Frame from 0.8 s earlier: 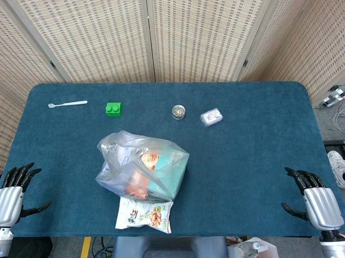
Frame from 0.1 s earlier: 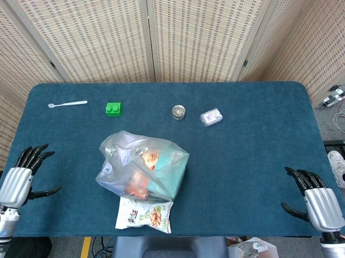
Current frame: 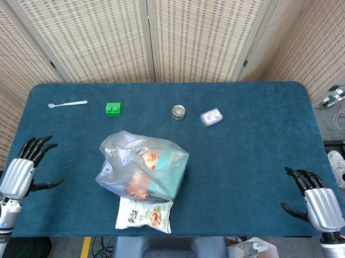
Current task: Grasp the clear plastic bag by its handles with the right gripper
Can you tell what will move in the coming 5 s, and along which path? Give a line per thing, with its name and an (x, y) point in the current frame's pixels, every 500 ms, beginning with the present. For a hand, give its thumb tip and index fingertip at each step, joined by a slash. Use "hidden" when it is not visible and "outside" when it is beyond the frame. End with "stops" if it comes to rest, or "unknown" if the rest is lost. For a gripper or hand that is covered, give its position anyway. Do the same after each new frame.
left robot hand: (64, 179)/(58, 144) (84, 161)/(80, 124) (102, 157)/(102, 118) (117, 148)/(115, 112) (117, 136)/(115, 108) (113, 130)/(112, 105) (111, 128)/(110, 103) (110, 128)/(109, 104) (109, 129)/(109, 105) (111, 131)/(111, 106) (113, 132)/(112, 108)
right robot hand: (281, 203)/(285, 168) (280, 204)/(282, 168) (278, 203)/(281, 167) (277, 203)/(279, 168) (264, 203)/(263, 167) (239, 210)/(231, 166) (208, 224)/(187, 169) (182, 218)/(157, 166) (161, 207)/(147, 156) (151, 199)/(130, 154) (139, 198)/(119, 151)

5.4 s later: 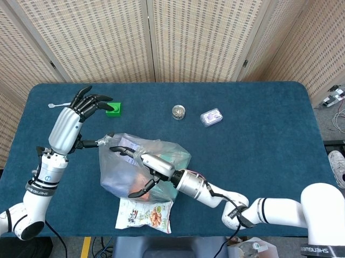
clear plastic bag of groceries: (144, 167) (146, 168) (146, 168) (146, 168) (146, 168) (146, 167) (145, 167) (146, 165) (146, 163) (148, 160) (150, 157)
left robot hand: (114, 134)/(114, 109) (128, 135)/(131, 110) (141, 138)/(146, 111) (152, 143)/(159, 107) (149, 142)/(155, 101) (131, 137)/(133, 92) (107, 127)/(100, 81) (84, 121)/(70, 74) (72, 127)/(57, 79) (64, 140)/(52, 93) (51, 157)/(42, 115)
right robot hand: (128, 196)/(109, 149) (126, 194)/(118, 147) (125, 194)/(119, 150) (126, 191)/(118, 151) (126, 185)/(117, 162) (125, 181)/(118, 170) (125, 176)/(124, 170) (128, 160)/(130, 163) (130, 144)/(132, 156) (130, 134)/(134, 151) (125, 124)/(136, 146)

